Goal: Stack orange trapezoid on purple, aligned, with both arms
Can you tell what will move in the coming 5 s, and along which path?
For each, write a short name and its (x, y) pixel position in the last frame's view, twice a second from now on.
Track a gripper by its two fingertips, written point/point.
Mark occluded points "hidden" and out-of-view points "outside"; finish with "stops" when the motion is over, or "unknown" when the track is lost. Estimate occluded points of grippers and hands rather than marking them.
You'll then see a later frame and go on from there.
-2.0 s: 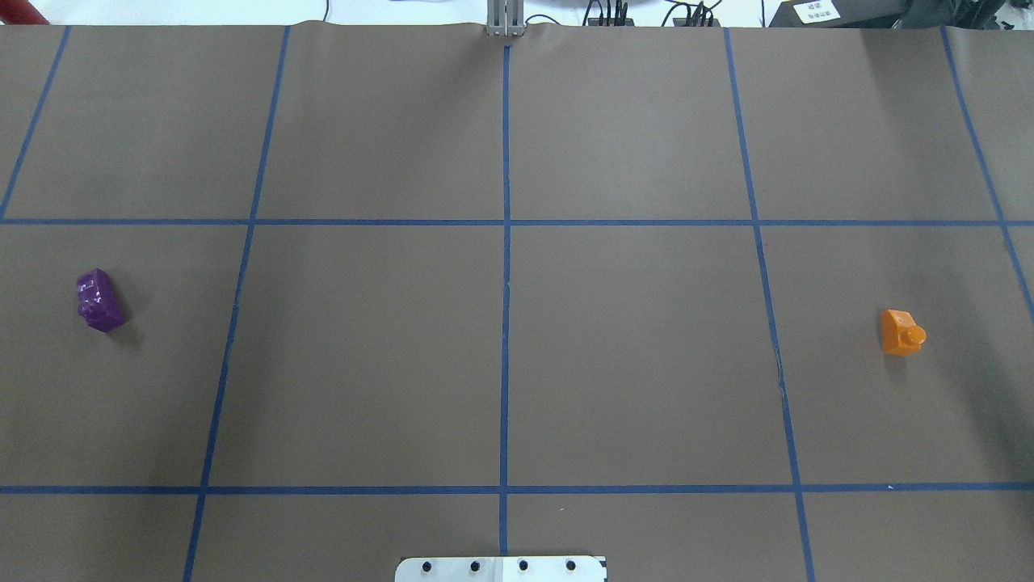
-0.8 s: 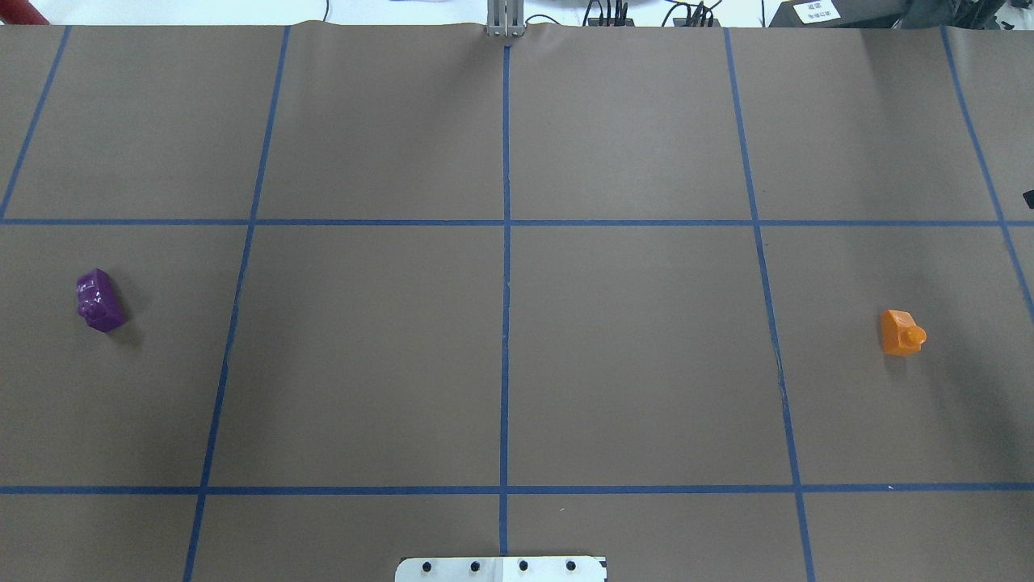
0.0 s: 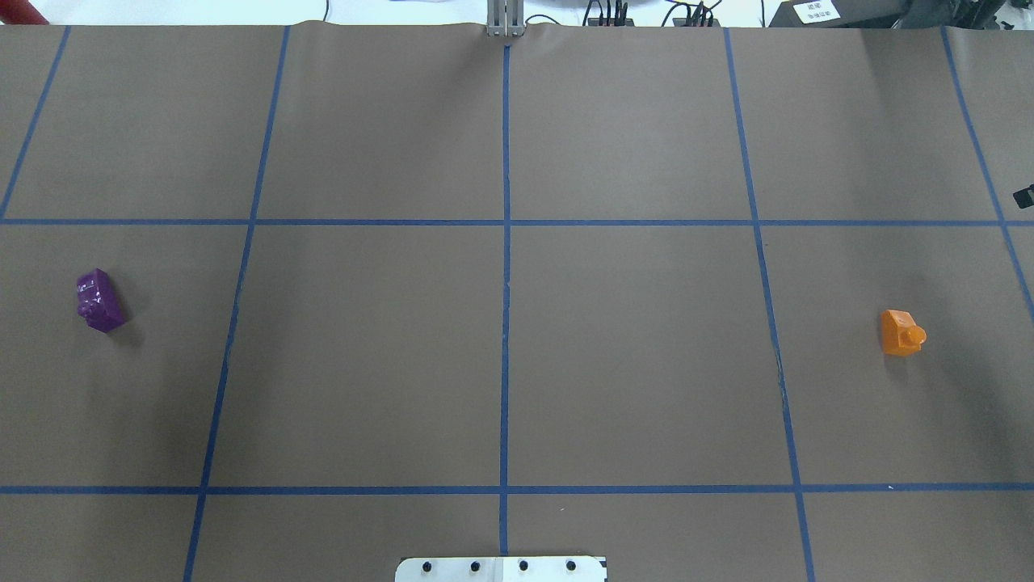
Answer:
purple trapezoid block: (100, 301) (100, 301) (100, 301) (103, 299) (117, 290) (206, 257) (336, 242) (453, 268) (491, 289) (499, 298) (501, 299)
robot's left gripper: outside (28, 313)/(91, 295) (61, 316)/(120, 300) (90, 321)/(128, 311) (113, 312)/(135, 307) (180, 272)/(201, 269) (337, 263)/(359, 264) (452, 288)/(475, 290) (490, 306)/(512, 309) (493, 315)/(514, 317) (493, 317)/(516, 319)

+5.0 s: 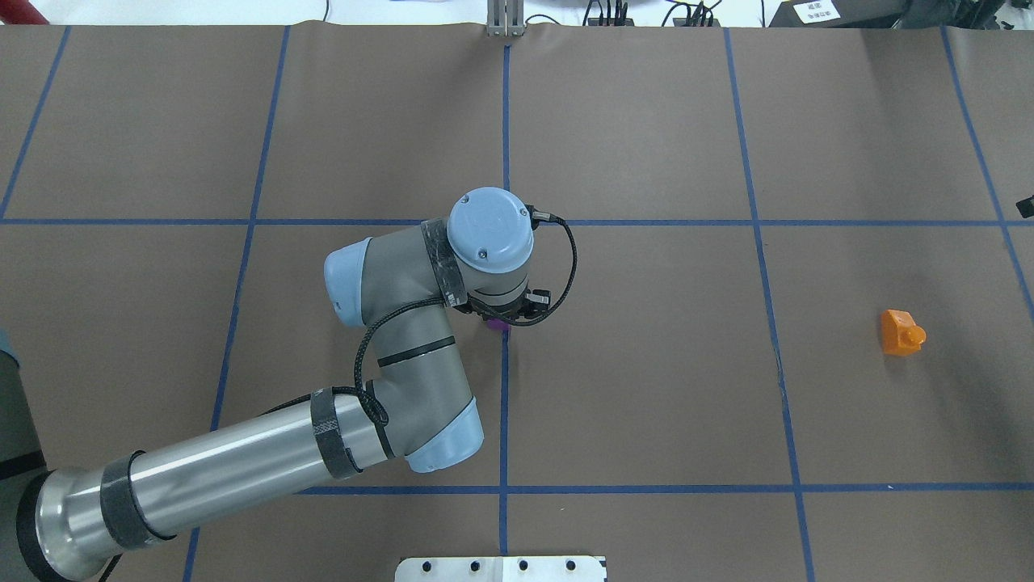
orange trapezoid block: (902, 333) (902, 333) (902, 333) (902, 333) (902, 333) (902, 333) (901, 332) (885, 319) (835, 295) (715, 282) (616, 279)
robot's left gripper: (492, 317)/(516, 319) (475, 303)/(526, 308) (312, 252)/(376, 271) (118, 190)/(172, 222) (93, 183)/(146, 218) (94, 184)/(146, 219) (94, 185)/(147, 219) (93, 185)/(147, 218) (60, 211)/(115, 242) outside/(50, 240) outside/(27, 233)
robot's right gripper: (1019, 210)/outside (1011, 215)/outside (954, 236)/(1010, 227) (898, 264)/(952, 261) (891, 299)/(948, 299) (886, 329)/(943, 327) (882, 337)/(922, 335) (881, 333)/(901, 332) (818, 295)/(839, 293) (706, 262)/(728, 263) (565, 295)/(589, 297)

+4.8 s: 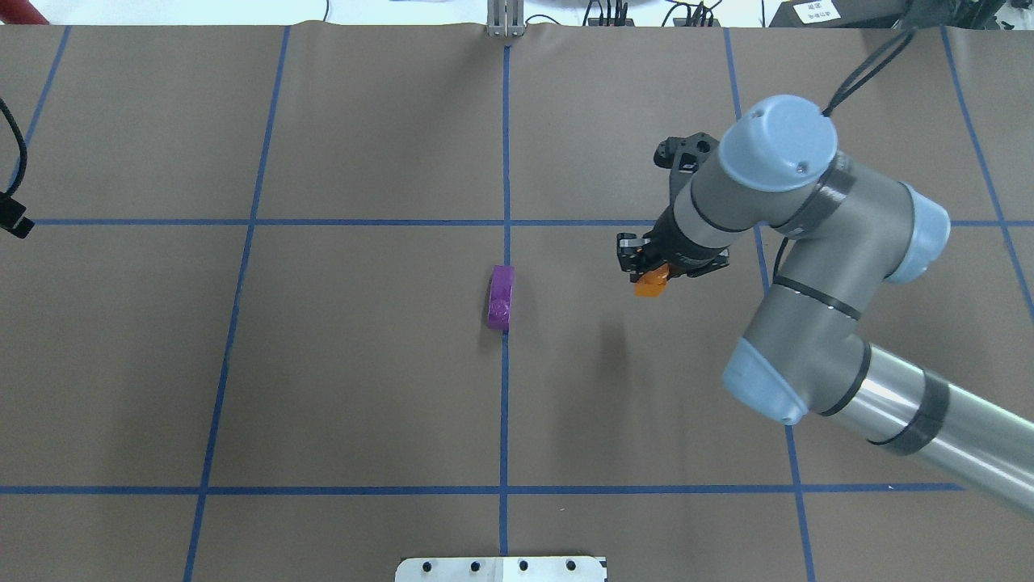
orange trapezoid block: (653, 275) (577, 283) (504, 291) stops
robot's right gripper: (630, 278)/(653, 279) (515, 302)/(540, 304) (489, 293)/(513, 295) stops

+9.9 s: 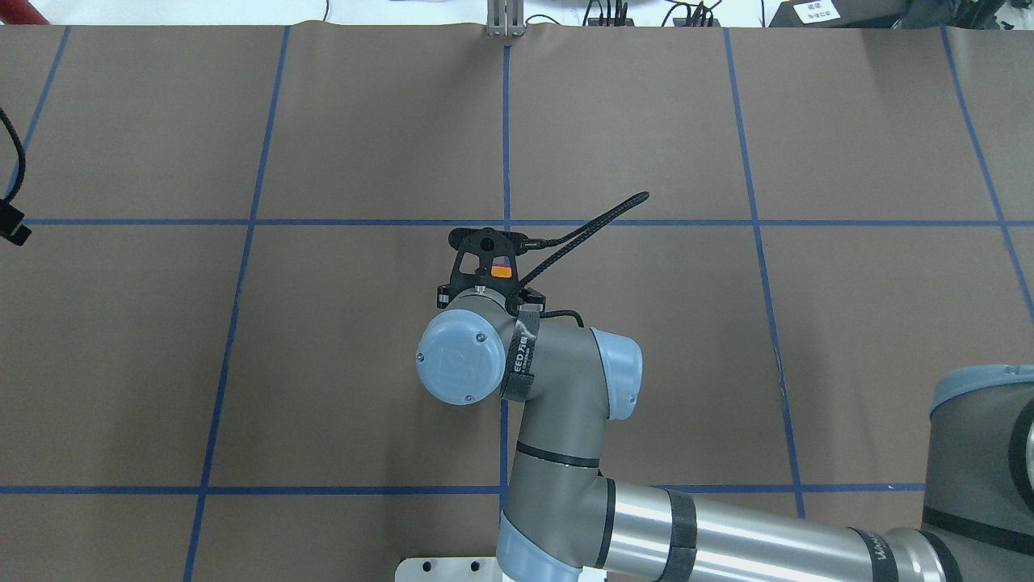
robot's left gripper: outside/(28, 241) outside/(28, 241) outside/(28, 241) outside/(27, 242) outside/(27, 242) outside/(27, 242) outside/(27, 242) outside/(28, 241) outside/(28, 240) outside/(13, 246) outside
robot's right gripper: (485, 286)/(507, 288) (485, 282)/(508, 284) (487, 276)/(510, 278) (486, 286)/(508, 288) (489, 292)/(512, 294) (492, 297)/(514, 299) (486, 299)/(521, 302) (476, 282)/(536, 286) (533, 235)/(596, 238) (624, 178)/(691, 176) (853, 141)/(919, 131)

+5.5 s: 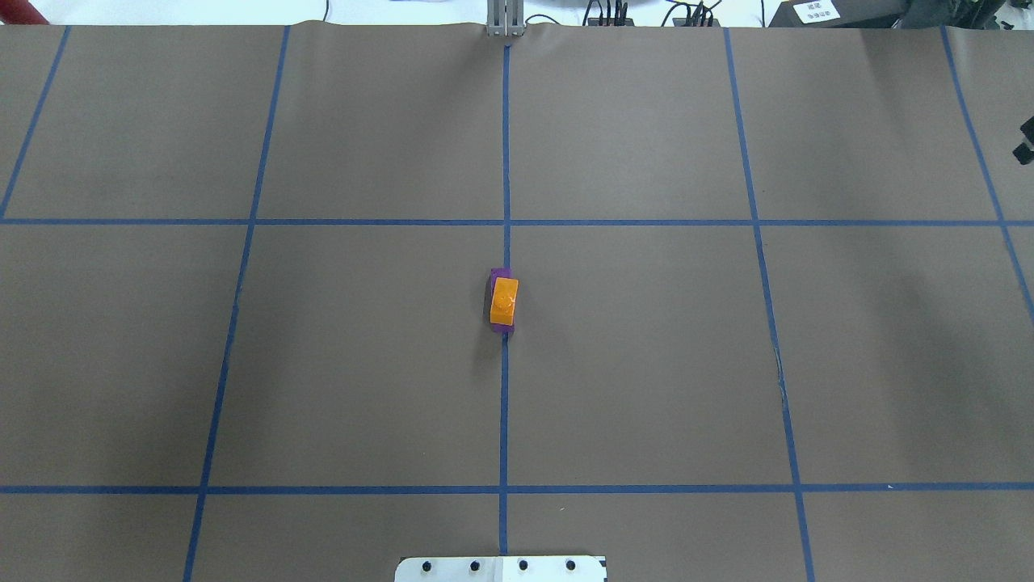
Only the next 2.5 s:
robot's right gripper: (1018, 161)/outside outside outside stops

